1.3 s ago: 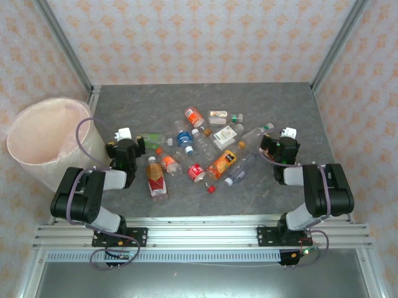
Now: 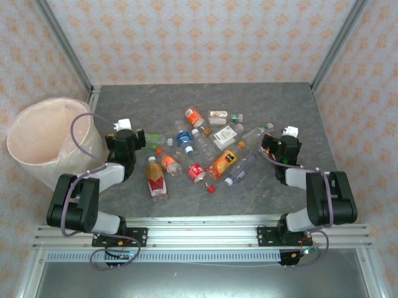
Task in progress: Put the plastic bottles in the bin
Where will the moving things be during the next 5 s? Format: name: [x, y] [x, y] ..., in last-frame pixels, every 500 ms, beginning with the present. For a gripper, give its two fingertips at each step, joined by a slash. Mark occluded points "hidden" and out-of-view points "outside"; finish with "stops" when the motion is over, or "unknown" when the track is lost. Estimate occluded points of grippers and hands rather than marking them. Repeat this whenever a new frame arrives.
tea bottle with red and gold label: [156, 179] [156, 179] [156, 179] [156, 179] [156, 179] [140, 153] [125, 126] [109, 100] [75, 110] [55, 117] [73, 120]
robot's left gripper: [114, 135]/[137, 131] [131, 125]/[153, 120] [139, 150]/[159, 138] [138, 183]/[160, 174] [147, 186]/[169, 181] [149, 186]/[165, 184] [141, 160]/[156, 157] [110, 118]/[125, 109] [35, 109]/[51, 94] [59, 131]/[71, 118] [85, 135]/[96, 123]
robot's right gripper: [270, 135]/[291, 140] [278, 129]/[295, 143] [271, 144]/[287, 160] [273, 151]/[286, 169] [275, 150]/[288, 168] [275, 151]/[288, 168] [274, 143]/[288, 159] [276, 134]/[290, 148] [277, 134]/[293, 147] [278, 137]/[295, 150] [278, 137]/[295, 151]

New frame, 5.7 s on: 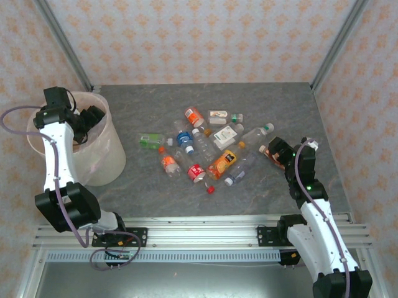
brown coffee bottle: [278, 159] [278, 159] [278, 159] [278, 159] [277, 158] [277, 154] [281, 154] [276, 147] [252, 138] [229, 136] [217, 138]
robot's left gripper: [89, 134]/[102, 119] [86, 135]/[100, 119] [71, 132]/[90, 113] [99, 118]/[115, 101] [139, 118]/[157, 108] [144, 125]/[162, 114] [144, 124]/[163, 114] [148, 124]/[167, 115] [186, 126]/[207, 127] [214, 135]/[231, 148] [223, 136]/[232, 144]
robot's right gripper: [277, 141]/[294, 154] [280, 141]/[296, 156] [295, 148]/[306, 168] [305, 144]/[306, 167] [288, 146]/[284, 167] [288, 150]/[283, 167] [292, 154]/[291, 166] [296, 141]/[301, 151] [262, 123]/[269, 128] [232, 122]/[238, 122] [221, 124]/[226, 124]

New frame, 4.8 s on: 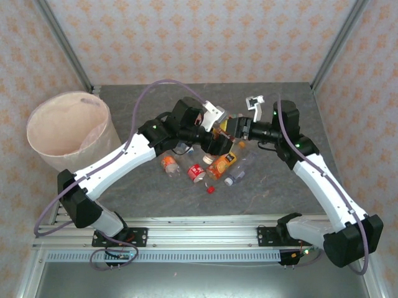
brown coffee bottle: [220, 139] [213, 135] [187, 122] [161, 108] [104, 95] hidden hidden hidden hidden hidden hidden
robot's left gripper: [220, 134]/[232, 144] [217, 133]/[226, 140] [194, 124]/[206, 129] [162, 106]/[177, 108] [106, 90]/[124, 89] [38, 106]/[54, 97] [48, 126]/[61, 118] [72, 141]/[84, 134] [81, 146]/[95, 137] [73, 141]/[91, 128] [74, 126]/[94, 108]
robot's right gripper: [222, 124]/[227, 124] [219, 122]/[227, 122] [229, 116]/[242, 118] [242, 112]/[260, 118] [248, 109]/[266, 117] [248, 107]/[266, 115] [248, 107]/[267, 115] [243, 109]/[262, 116] [247, 113]/[265, 120] stops

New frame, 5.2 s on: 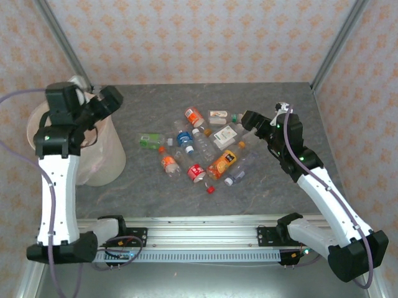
bottle with green label: [154, 141] [154, 141] [154, 141] [154, 141] [154, 141] [154, 141] [154, 136] [155, 123] [166, 108] [167, 95] [138, 91]
robot's left gripper: [96, 109]/[116, 94] [149, 101]/[176, 96] [172, 123]/[195, 115] [148, 140]/[163, 124] [142, 148]/[153, 132] [145, 146]/[154, 132] [149, 141]/[154, 132] [148, 124]/[156, 117] [160, 105]/[169, 99] [164, 90]/[175, 85] [136, 84]/[148, 79]
robot's right gripper: [247, 114]/[267, 122] [249, 116]/[269, 124] [250, 119]/[270, 127] [259, 121]/[281, 129] [264, 123]/[286, 131] [266, 124]/[289, 132] [269, 126]/[292, 134] [264, 127]/[287, 134] [255, 130]/[277, 133] [240, 135]/[260, 133] [237, 128]/[256, 127]

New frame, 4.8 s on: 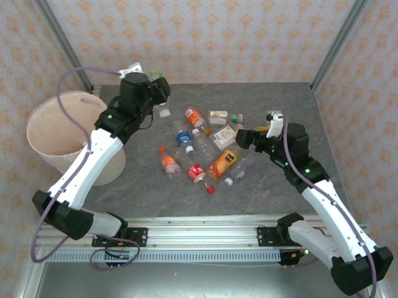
bottle with green label: [159, 92] [107, 89] [83, 106] [58, 123] hidden hidden hidden hidden hidden hidden hidden
robot's left gripper: [152, 87]/[163, 82] [94, 86]/[108, 78] [47, 109]/[59, 98] [44, 128]/[56, 119] [46, 134]/[59, 127] [45, 139]/[62, 132] [41, 141]/[63, 130] [38, 132]/[65, 117] [68, 114]/[92, 98] [115, 108]/[134, 94] [119, 110]/[137, 96]
robot's right gripper: [238, 130]/[257, 129] [236, 125]/[255, 125] [234, 125]/[253, 126] [233, 127]/[251, 128] [231, 127]/[250, 128] [230, 129]/[248, 129] [233, 127]/[253, 128] [242, 123]/[263, 128] [256, 125]/[276, 135] [255, 147]/[271, 162] [247, 152]/[258, 165]

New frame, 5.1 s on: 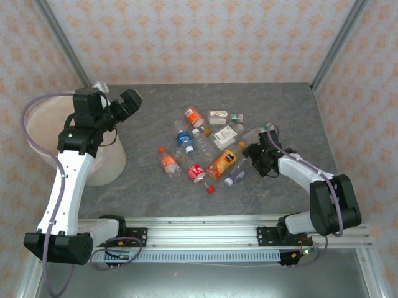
clear bluish bottle with white cap: [242, 168] [246, 169] [249, 166] [247, 152] [242, 139] [233, 130] [224, 127] [216, 124] [200, 112] [174, 107] [116, 94]
robot's left gripper: [119, 111]/[137, 97] [120, 115]/[138, 100] [123, 117]/[140, 103] [151, 119]/[170, 108] [200, 126]/[216, 127] [222, 135]/[233, 141] [229, 135]/[234, 139] [221, 128]/[228, 132] [203, 116]/[213, 118] [174, 110]/[185, 111] [115, 96]/[129, 93]
robot's right gripper: [246, 154]/[257, 167] [249, 157]/[257, 167] [258, 153]/[264, 160] [254, 143]/[260, 147] [247, 121]/[252, 123] [236, 114]/[239, 116] [225, 111]/[228, 113] [228, 109]/[236, 114] [234, 109]/[246, 116] [237, 111]/[251, 118] [237, 112]/[252, 120]

